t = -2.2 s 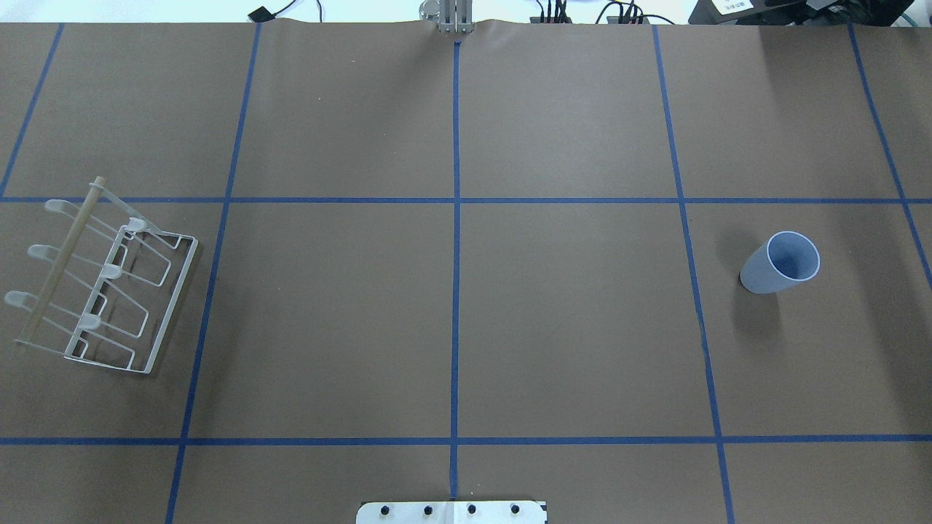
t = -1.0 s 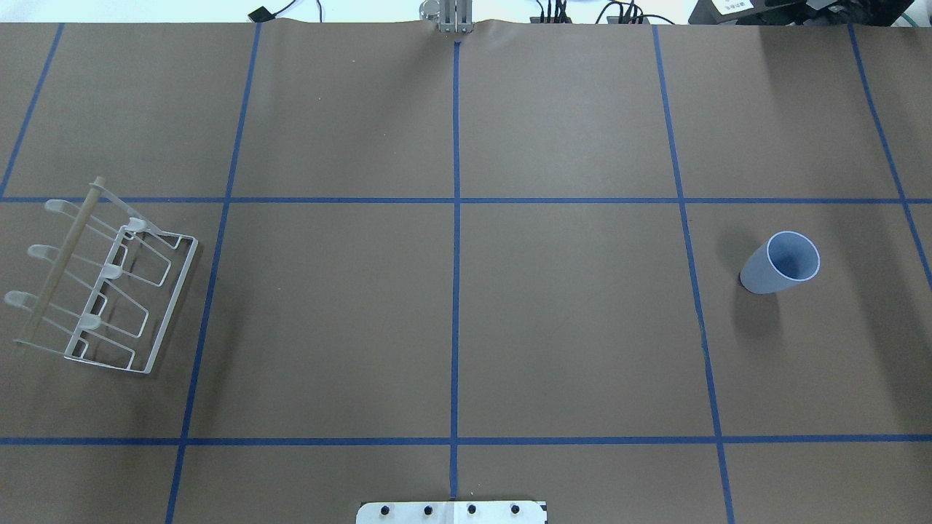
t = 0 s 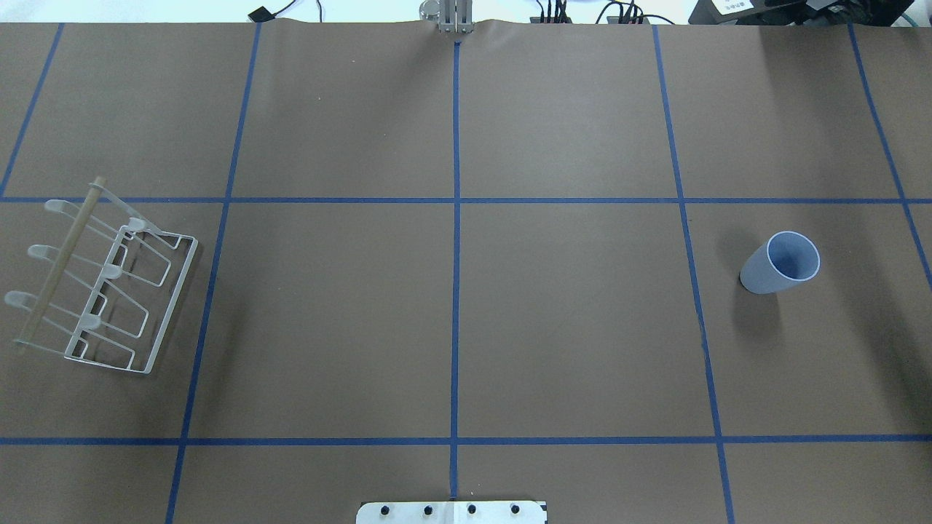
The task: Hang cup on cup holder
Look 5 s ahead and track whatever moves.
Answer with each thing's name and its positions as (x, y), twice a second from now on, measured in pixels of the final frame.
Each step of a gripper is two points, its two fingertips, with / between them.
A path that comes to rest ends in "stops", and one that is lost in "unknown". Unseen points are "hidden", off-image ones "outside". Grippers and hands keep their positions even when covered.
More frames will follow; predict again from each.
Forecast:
light blue cup: (779, 263) (779, 263) (779, 263) (779, 263) (779, 263) (779, 263) (779, 263) (773, 261) (757, 253) (720, 208) (682, 163)
robot's right gripper: outside (904, 202)/outside (852, 213)/(900, 207) (819, 231)/(865, 223) (801, 248)/(846, 238) (794, 253)/(838, 243) (791, 251)/(835, 242) (796, 253)/(812, 249) (790, 249)/(792, 248) (755, 208)/(757, 207) (713, 161)/(715, 161)

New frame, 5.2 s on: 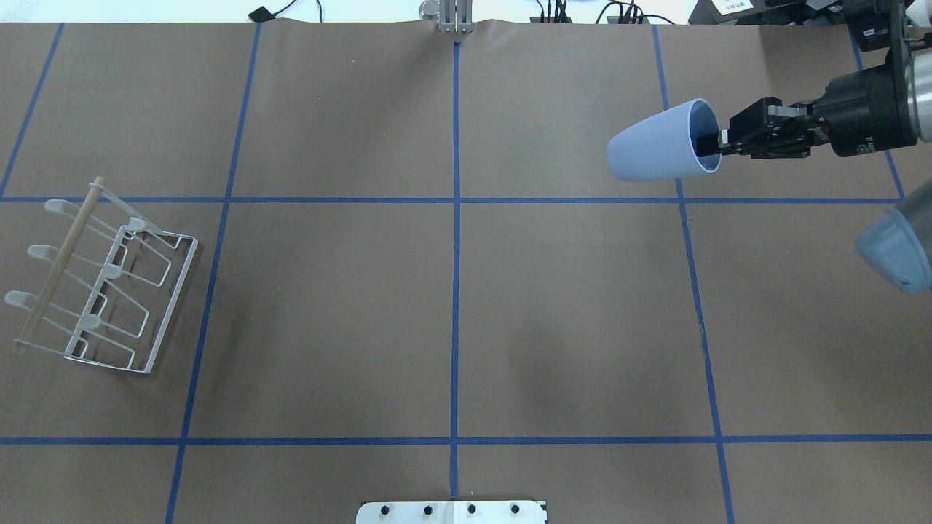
light blue cup: (666, 143) (655, 147) (622, 172) (576, 204) (525, 221) (490, 228) (475, 224) (467, 219) (461, 226) (456, 234) (452, 240)
robot's left gripper: outside outside outside/(1, 50) (93, 102)/(86, 72) (214, 127)/(194, 73) (284, 138)/(260, 68) (335, 168)/(313, 96) (379, 220)/(363, 152) (401, 249)/(386, 183) (410, 257)/(397, 191) (415, 266)/(403, 203)
robot's right gripper: (704, 152)/(706, 153) (694, 156)/(694, 158) (666, 185)/(667, 186) (613, 217)/(613, 218) (558, 237)/(557, 238) (518, 248)/(517, 250) (512, 238)/(511, 239) (503, 235)/(502, 237) (499, 240)/(498, 242) (494, 250)/(494, 251) (490, 254)/(490, 255)

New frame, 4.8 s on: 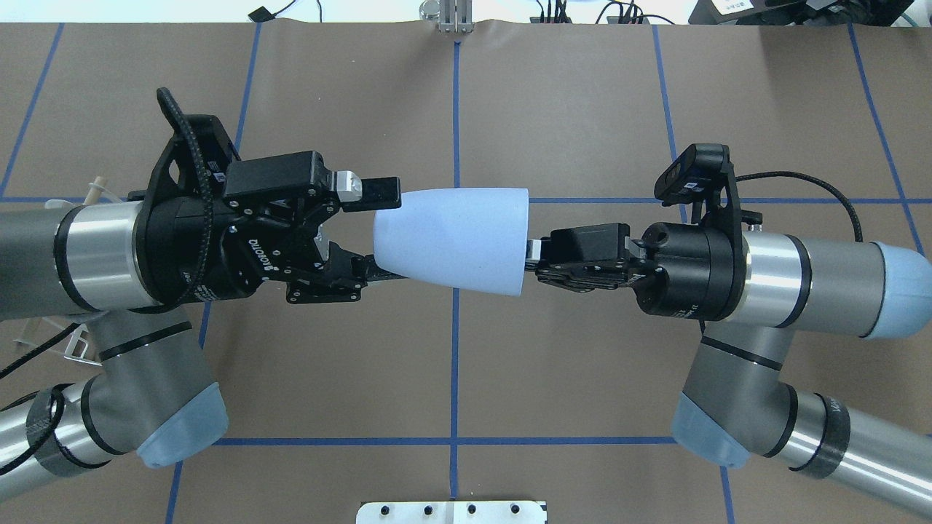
light blue cup: (453, 239) (452, 241) (448, 245) (445, 249) (424, 222) (378, 153) (328, 113) (272, 116) (207, 142) (143, 169) (119, 195)
robot's left gripper: (413, 263)/(400, 198) (417, 268)/(407, 208) (420, 264)/(413, 219) (417, 268)/(410, 222) (397, 259)/(392, 211) (343, 170)/(345, 124) (297, 123)/(316, 87) (230, 116)/(268, 94) (156, 126)/(206, 120) (93, 150)/(150, 155) (55, 182)/(112, 193)
robot's right gripper: (491, 253)/(491, 255) (489, 255)/(489, 257) (490, 249)/(489, 255) (514, 235)/(504, 263) (551, 219)/(542, 248) (640, 144)/(641, 169) (715, 83)/(739, 101) (764, 78)/(809, 88) (846, 117)/(904, 105) (919, 160)/outside outside

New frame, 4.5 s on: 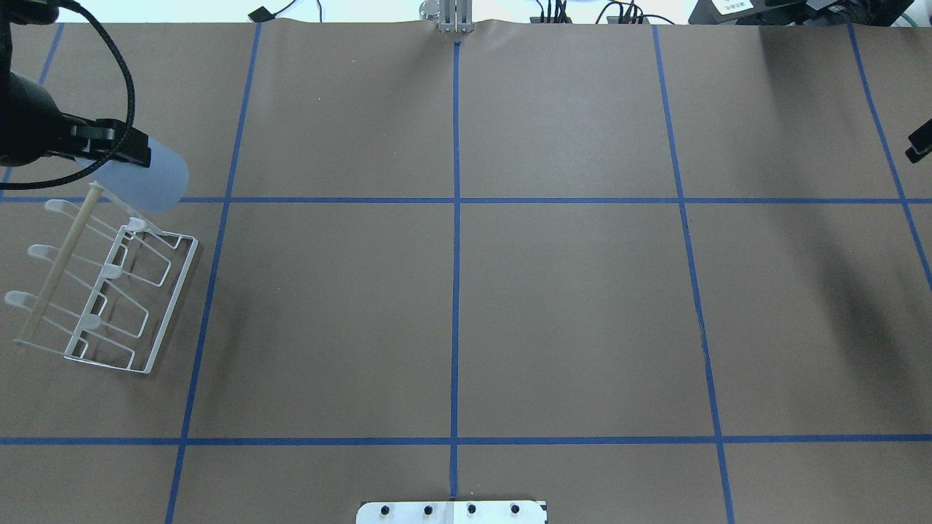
light blue cup: (138, 170) (118, 197) (110, 213) (121, 209) (124, 207) (128, 211) (137, 222) (150, 239) (156, 246) stops
robot's left gripper: (90, 153)/(147, 158) (54, 183)/(111, 195) (71, 192)/(126, 203) (85, 184)/(138, 196) (89, 183)/(141, 196) (94, 187)/(144, 199) (104, 195)/(152, 206) (86, 189)/(153, 205) (36, 162)/(106, 179) outside/(22, 174) outside
robot's right gripper: (924, 161)/outside outside outside outside outside outside outside outside outside outside outside

